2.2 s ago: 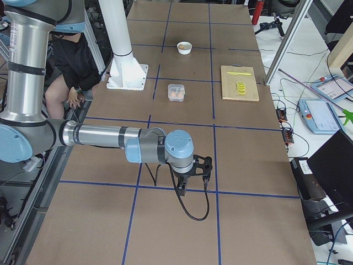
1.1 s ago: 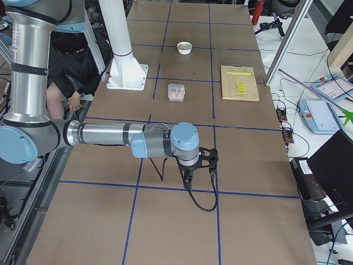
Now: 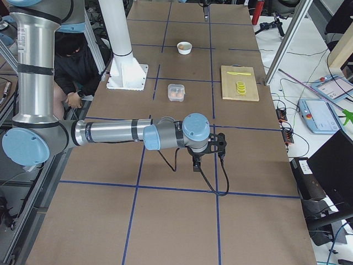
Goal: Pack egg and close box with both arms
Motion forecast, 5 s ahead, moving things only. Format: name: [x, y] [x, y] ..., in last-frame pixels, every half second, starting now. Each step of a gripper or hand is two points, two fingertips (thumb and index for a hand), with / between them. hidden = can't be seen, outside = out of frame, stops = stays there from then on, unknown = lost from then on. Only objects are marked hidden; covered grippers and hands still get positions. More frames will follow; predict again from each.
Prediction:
human hand: [82, 104]/[79, 109] [80, 97]/[80, 103] [78, 91]/[82, 97] [77, 90]/[82, 96] [78, 90]/[83, 95] [78, 89]/[83, 95] [77, 88]/[83, 94] [77, 88]/[82, 94] [78, 90]/[82, 96] [78, 92]/[81, 98] [78, 93]/[80, 100]
robot's left gripper: [196, 28]/[197, 32] [187, 38]/[189, 43] [184, 41]/[185, 47] [184, 42]/[183, 47] [184, 43]/[183, 49] [183, 44]/[181, 50] [181, 44]/[179, 50] [180, 45]/[178, 50] [179, 46]/[178, 50] [179, 43]/[178, 47] [184, 38]/[184, 42]

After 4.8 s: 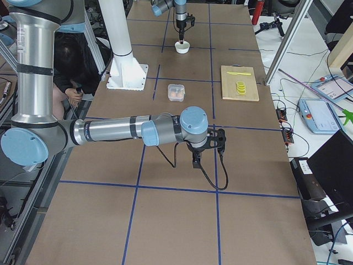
brown egg: [181, 43] [187, 43] [181, 60] [180, 70] [179, 77] [179, 84] [180, 88] [180, 92] [180, 93] hidden hidden
robot's left gripper: [181, 39]/[180, 44] [187, 43]/[188, 46] [182, 59]/[184, 59] [177, 79]/[179, 78] [179, 84]/[181, 84] [180, 85]/[182, 85] [180, 85]/[182, 85] [184, 80]/[186, 79] [188, 69]/[191, 70] [195, 46]/[197, 49] [208, 27]/[209, 30]
robot's right gripper: [198, 144]/[198, 163] [199, 143]/[199, 162] [200, 142]/[199, 162] [200, 142]/[200, 162] [200, 143]/[200, 162] [200, 143]/[199, 162] [200, 143]/[199, 162] [199, 143]/[199, 162] [201, 133]/[199, 151] [196, 112]/[194, 128] [185, 106]/[184, 112]

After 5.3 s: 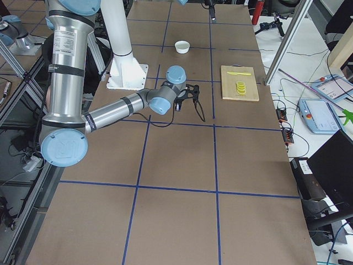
robot's left gripper: [214, 18]/[214, 22] [218, 8]/[218, 13] [220, 2]/[220, 7] [221, 1]/[220, 7] [217, 3]/[216, 9] [214, 3]/[212, 9] outside/[211, 6] outside outside outside outside
robot's right gripper: [179, 106]/[179, 106] [175, 99]/[175, 99] [176, 88]/[176, 88] [179, 72]/[179, 72] [186, 53]/[185, 62] [197, 59]/[196, 71] [210, 82]/[212, 92] [213, 115]/[220, 128] [205, 147]/[212, 163] [204, 165]/[210, 182] [196, 170]/[199, 189]

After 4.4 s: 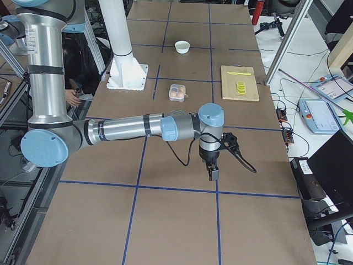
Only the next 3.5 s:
robot's right gripper: [205, 161]/[212, 178] [198, 169]/[202, 188] [194, 168]/[195, 188] [194, 165]/[193, 185] [192, 166]/[192, 186] [193, 166]/[192, 187] [191, 169]/[190, 189] [190, 171]/[189, 192]

